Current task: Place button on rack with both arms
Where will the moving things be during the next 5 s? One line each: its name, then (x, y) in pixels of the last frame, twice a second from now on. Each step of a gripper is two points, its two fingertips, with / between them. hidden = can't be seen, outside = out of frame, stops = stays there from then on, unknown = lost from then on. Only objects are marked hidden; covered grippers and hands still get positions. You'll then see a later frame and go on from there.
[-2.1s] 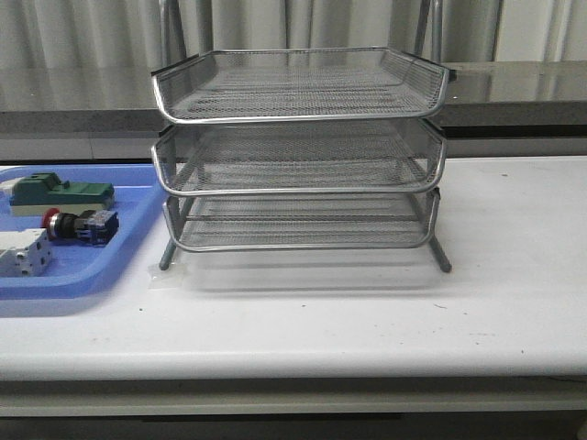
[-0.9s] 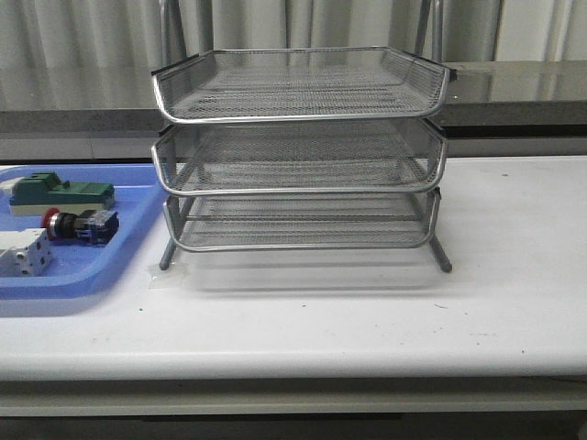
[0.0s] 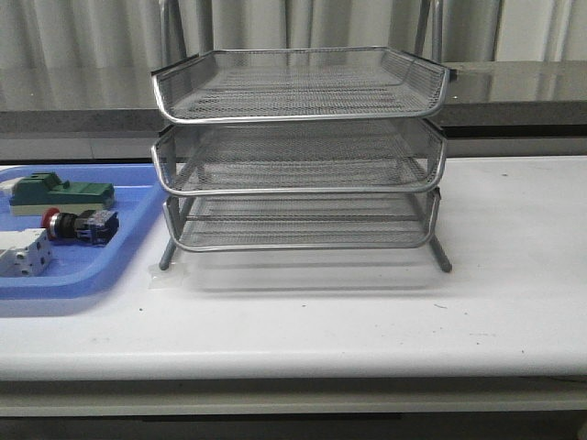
middle silver mesh tray: (300, 158) (300, 158) (300, 158) (300, 158) (300, 158) (299, 157) (297, 159) (295, 171) (296, 190) (297, 202) (297, 203)
robot's right gripper: outside outside (514, 134)/(547, 163) (438, 173)/(461, 201) (405, 164)/(425, 189) (410, 172)/(416, 180) (406, 183)/(412, 189) (422, 215)/(428, 222) (454, 254)/(461, 262) (454, 235)/(487, 266) outside

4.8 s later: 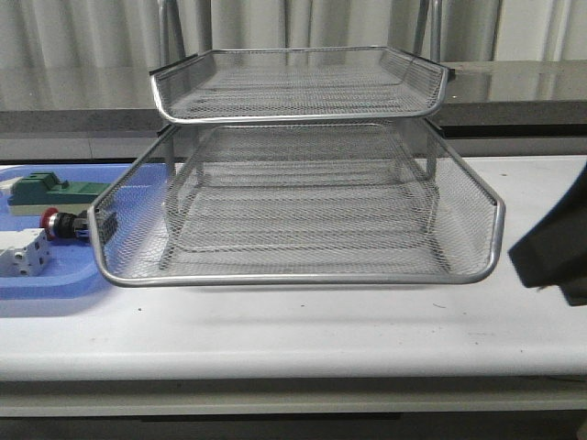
robot's left gripper: outside outside outside outside outside outside outside outside outside outside (9, 127)/(30, 154)
robot's right gripper: (528, 275)/(567, 297) outside outside stops

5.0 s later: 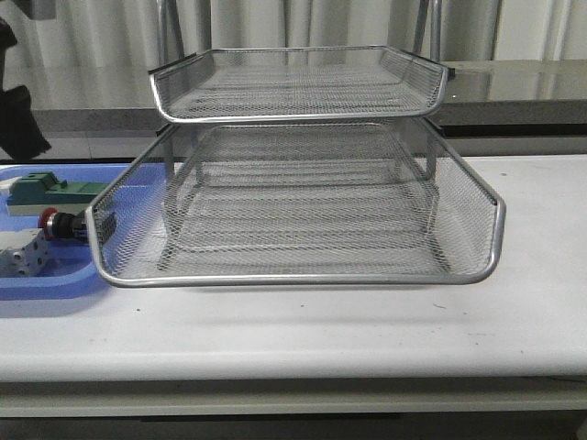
red-capped push button: (80, 225) (80, 225) (80, 225) (80, 225) (78, 224) (67, 192) (38, 103) (45, 29) (181, 62) (271, 162) (279, 168)
robot's left gripper: (9, 127)/(30, 154) (64, 175)/(74, 203) (80, 207)/(86, 236) (86, 227)/(92, 256) (89, 235)/(92, 251) (81, 191)/(83, 206) (42, 103)/(45, 115) (62, 32)/(64, 43) (203, 68)/(203, 81) (289, 168)/(294, 186) (297, 169)/(303, 190)

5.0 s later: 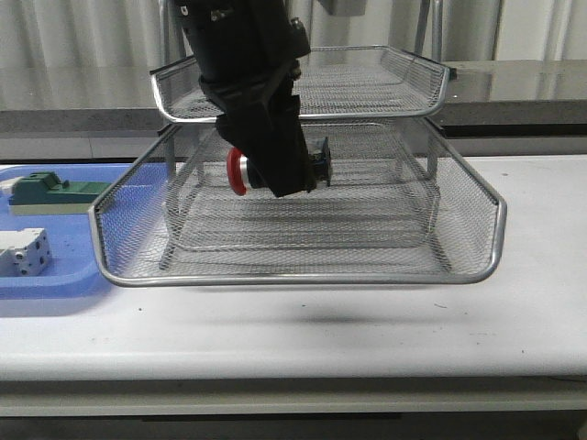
red-capped push button: (279, 168) (290, 192) stops
robot's left gripper: (297, 169)/(303, 190) (296, 163)/(304, 192) (268, 70)/(283, 89) outside outside outside outside stops

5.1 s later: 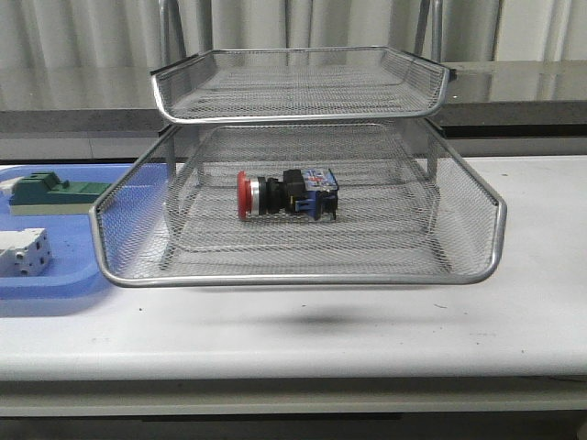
middle silver mesh tray: (297, 203) (297, 203) (297, 203) (297, 203) (298, 189) (300, 175) (301, 160) stops
red-capped push button: (288, 193) (288, 193) (288, 193) (288, 193) (290, 178) (292, 163) (293, 148) stops
robot's right gripper: outside (463, 255)/(463, 255) (341, 368)/(341, 368) (311, 347)/(311, 347) (329, 301)/(329, 301) (350, 223)/(350, 223) (354, 168)/(354, 168) (560, 15)/(560, 15) outside outside outside

